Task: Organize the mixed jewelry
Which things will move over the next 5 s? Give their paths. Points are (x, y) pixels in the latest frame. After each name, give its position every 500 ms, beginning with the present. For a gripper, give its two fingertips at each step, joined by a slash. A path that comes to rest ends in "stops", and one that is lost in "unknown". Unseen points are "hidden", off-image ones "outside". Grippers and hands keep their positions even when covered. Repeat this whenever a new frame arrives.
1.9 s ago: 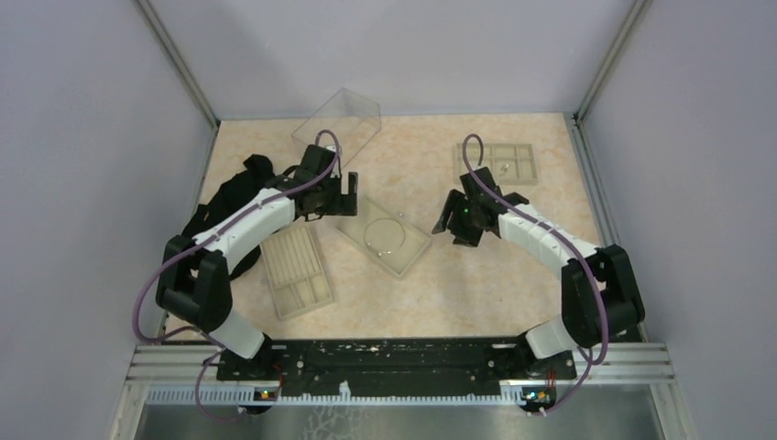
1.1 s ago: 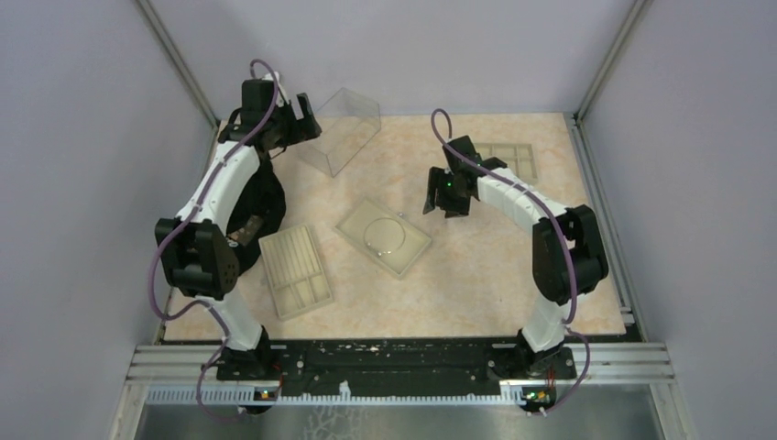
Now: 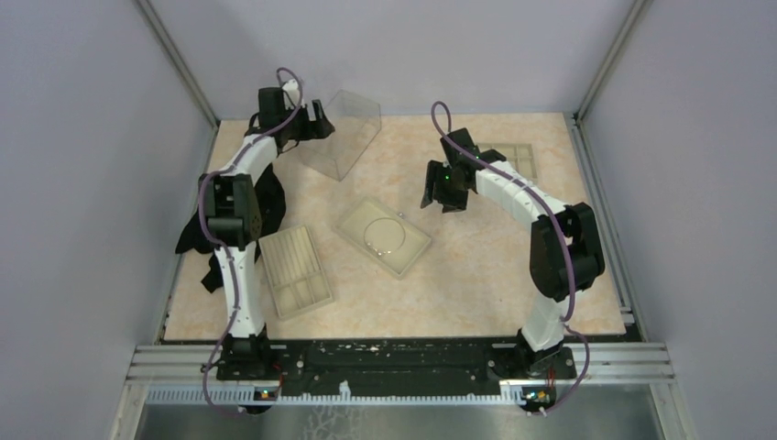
clear plastic box: (340, 134) (374, 148) (374, 148) (371, 149) (369, 152) (367, 154) (367, 154) (369, 152) stops
beige drawer tray with bangle: (384, 236) (384, 236) (384, 236) (383, 236) (382, 237) (381, 238) (381, 238) (402, 241) (436, 243) (457, 238) (458, 238)
robot's left gripper: (312, 131)/(334, 129) (346, 152)/(369, 158) (333, 142)/(357, 142) (334, 152)/(356, 148) (327, 151)/(349, 146) (307, 149)/(333, 144) (305, 171)/(331, 164) (305, 171)/(331, 165) (313, 172)/(338, 165) (314, 158)/(339, 150) (317, 149)/(340, 140)
robot's right gripper: (423, 206)/(442, 210) (422, 205)/(442, 210) (416, 166)/(434, 173) (384, 183)/(400, 188) (380, 194)/(397, 196) (408, 223)/(424, 218) (409, 238)/(421, 233) (429, 251)/(429, 251) (468, 272)/(469, 272) (446, 225)/(471, 231) (383, 162)/(407, 172)

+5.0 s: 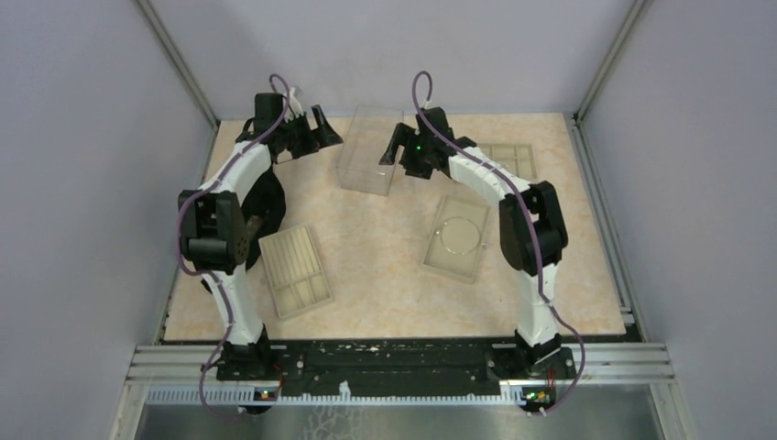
clear plastic box: (371, 150) (371, 150) (369, 164) (370, 164) (370, 164) (370, 164) (370, 164) (358, 197) (367, 209) (378, 214) (378, 214)
robot's left gripper: (318, 149)/(341, 140) (329, 162)/(348, 151) (328, 191)/(347, 180) (308, 184)/(332, 176) (314, 154)/(339, 147) (322, 154)/(346, 147) (332, 156)/(353, 148) (335, 185)/(356, 176) (343, 200)/(365, 191) (348, 206)/(370, 200) (350, 200)/(372, 195)
robot's right gripper: (382, 162)/(406, 172) (361, 160)/(379, 173) (359, 195)/(375, 207) (385, 201)/(405, 209) (462, 190)/(479, 197) (421, 120)/(436, 130) (393, 122)/(405, 133) (372, 157)/(383, 166) (439, 124)/(461, 135) (479, 208)/(499, 215) (487, 222)/(498, 226)

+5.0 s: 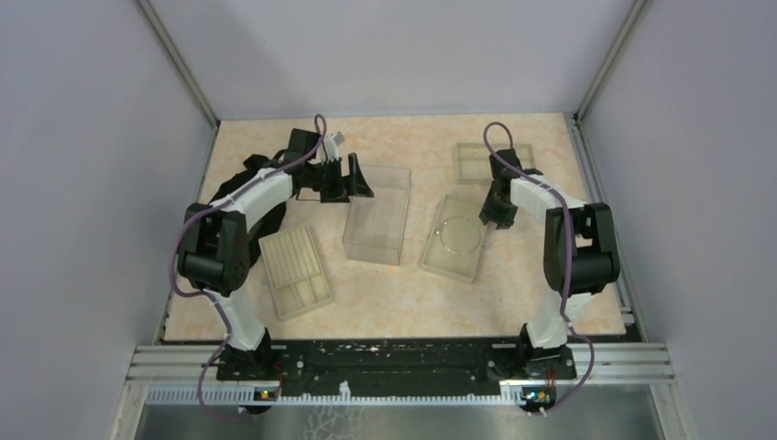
clear plastic box: (378, 214) (380, 215) (390, 219) stops
beige drawer tray with bangle: (456, 238) (456, 238) (452, 244) (437, 251) (436, 245) (435, 241) (433, 241) (427, 239) (415, 236) (413, 235) (400, 230)
robot's left gripper: (350, 200)/(373, 195) (363, 182)/(384, 179) (379, 182)/(398, 180) (376, 187)/(396, 184) (375, 189)/(395, 186) (374, 191)/(394, 189) (374, 193)/(394, 191) (375, 196)/(394, 193) (375, 197)/(395, 194) (372, 198)/(393, 196) (369, 205)/(389, 201)
robot's right gripper: (488, 223)/(497, 227) (489, 224)/(489, 225) (484, 228)/(484, 229) (468, 234)/(468, 234) (468, 230)/(468, 230) (468, 229)/(469, 229) (467, 227)/(468, 227) (460, 224)/(460, 225) (435, 214)/(448, 220) (457, 227)/(457, 228) (428, 228)/(429, 228)

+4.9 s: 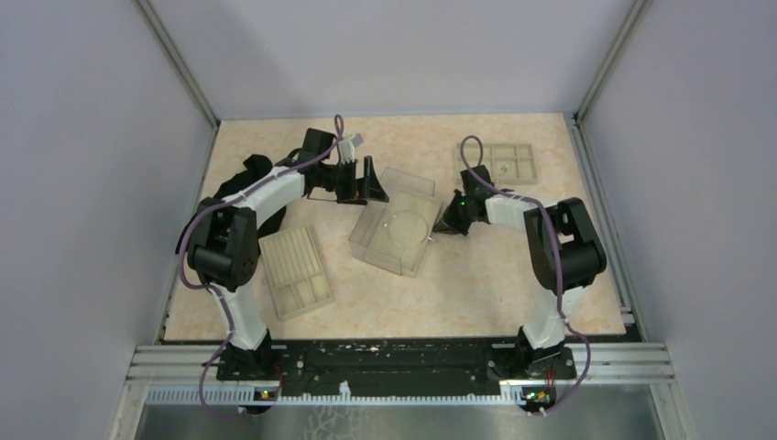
clear plastic box: (392, 221) (388, 219) (388, 219) (388, 219) (388, 219) (388, 219) (388, 219) (405, 221) (430, 225) stops
beige drawer tray with bangle: (403, 231) (391, 226) (391, 226) (391, 226) (391, 226) (391, 226) (391, 226) (406, 227) (429, 230) stops
beige drawer tray with ring rolls: (296, 271) (296, 271) (296, 271) (294, 272) (296, 269) (303, 259) (309, 228) (339, 213) (364, 216) (341, 221) (342, 221)
robot's left gripper: (368, 203)/(388, 200) (363, 200)/(386, 196) (295, 198)/(328, 187) (260, 282)/(283, 267) (262, 276)/(270, 270) (269, 267)/(269, 267) (281, 227)/(281, 227) (311, 212)/(311, 212) (337, 213)/(337, 213) (308, 192)/(339, 193) (356, 230)/(379, 231)
robot's right gripper: (434, 229)/(434, 229) (425, 222)/(425, 222) (473, 201)/(482, 206) (465, 214)/(473, 218) (464, 214)/(471, 218) (463, 214)/(470, 217) (463, 217)/(470, 221) (465, 216)/(472, 220) (471, 220)/(480, 224) (474, 183)/(491, 190) (472, 184)/(489, 191)

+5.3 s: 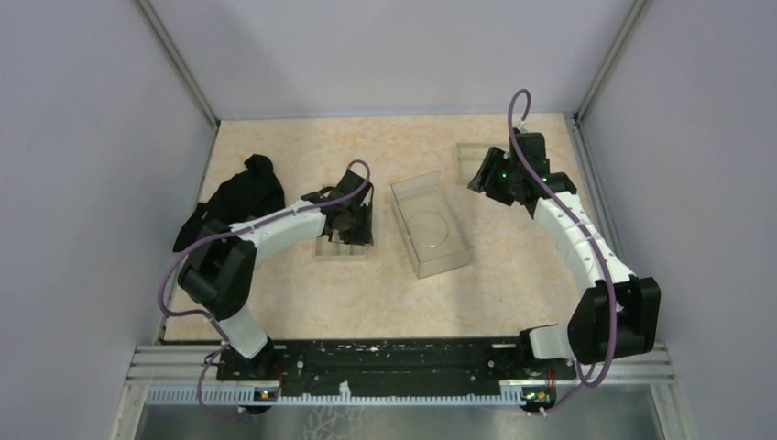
beige drawer tray with ring rolls: (344, 221) (347, 219) (349, 217) (350, 216) (349, 215) (348, 212) (348, 212) (346, 213) (356, 229) (369, 258) (374, 265)
robot's left gripper: (365, 243)/(372, 243) (353, 248)/(357, 250) (322, 215)/(346, 217) (319, 261)/(336, 250) (328, 257)/(334, 253) (320, 251)/(326, 247) (316, 247)/(323, 242) (309, 243)/(309, 243) (308, 233)/(308, 233) (325, 237)/(325, 237) (337, 223)/(342, 231)
robot's right gripper: (470, 186)/(486, 192) (469, 187)/(485, 194) (467, 191)/(482, 197) (462, 191)/(477, 198) (461, 191)/(475, 197) (459, 192)/(473, 198) (458, 189)/(471, 195) (458, 189)/(471, 195) (458, 190)/(472, 195) (458, 188)/(472, 193) (405, 215)/(421, 213)

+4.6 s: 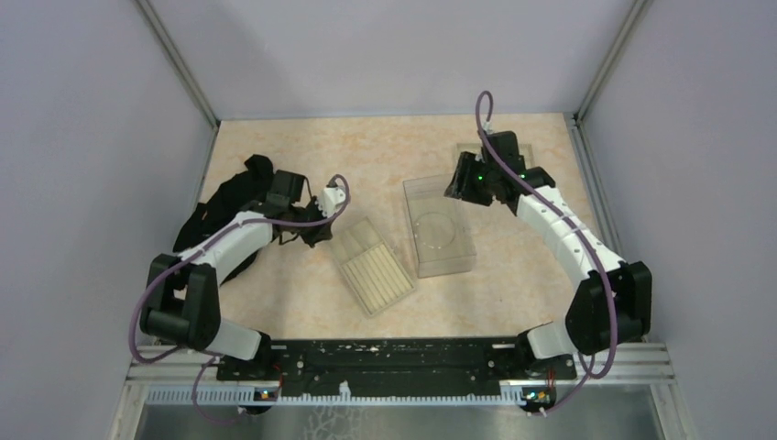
robot's left gripper: (331, 236)/(331, 236) (334, 216)/(342, 227) (305, 183)/(329, 192) (304, 197)/(331, 197) (306, 198)/(333, 198) (304, 195)/(332, 195) (306, 194)/(333, 194) (307, 194)/(334, 194) (306, 195)/(334, 195) (293, 185)/(322, 182) (291, 186)/(320, 181)
robot's right gripper: (447, 193)/(462, 196) (399, 226)/(415, 223) (393, 256)/(404, 253) (403, 264)/(408, 263) (403, 264)/(407, 263) (399, 262)/(404, 260) stops

